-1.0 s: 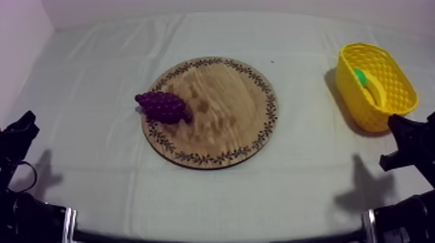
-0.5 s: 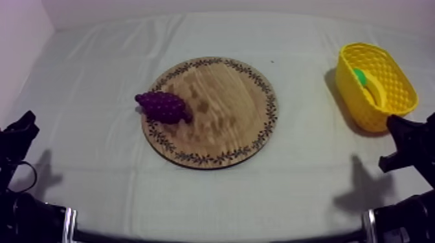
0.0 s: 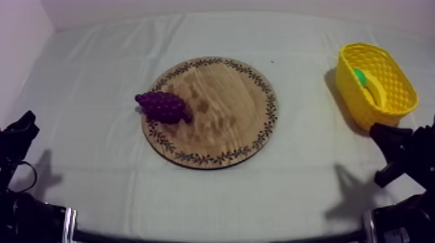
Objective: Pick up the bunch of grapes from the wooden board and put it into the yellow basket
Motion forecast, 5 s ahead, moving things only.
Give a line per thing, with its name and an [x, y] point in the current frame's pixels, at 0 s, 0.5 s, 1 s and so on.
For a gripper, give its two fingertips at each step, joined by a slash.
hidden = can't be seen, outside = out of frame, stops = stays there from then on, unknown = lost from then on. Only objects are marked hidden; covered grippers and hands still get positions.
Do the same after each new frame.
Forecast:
robot's right gripper: [376, 131]/[377, 130] [372, 119]/[373, 119] [349, 68]/[349, 67] [274, 36]/[274, 35] [207, 37]/[207, 36] [176, 50]/[179, 38] [167, 74]/[177, 31] [166, 102]/[176, 60] [170, 115]/[179, 75] [167, 121]/[176, 82] [169, 118]/[175, 88]

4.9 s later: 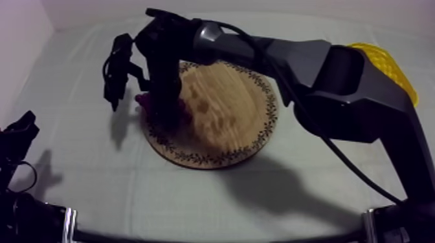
purple bunch of grapes: [163, 108] [164, 109] [166, 81] [179, 46] [247, 31] [328, 31] [359, 45] [374, 64] [374, 87] [374, 96] [374, 96]
robot's right gripper: [167, 119]/[175, 85] [171, 117]/[177, 91] [172, 91]/[179, 63] [183, 58]/[194, 28] [252, 45]/[268, 22] [328, 40]/[348, 26] [368, 55]/[389, 46] [365, 71]/[388, 64] [368, 72]/[394, 63] [381, 66]/[393, 60] [385, 93]/[389, 92]

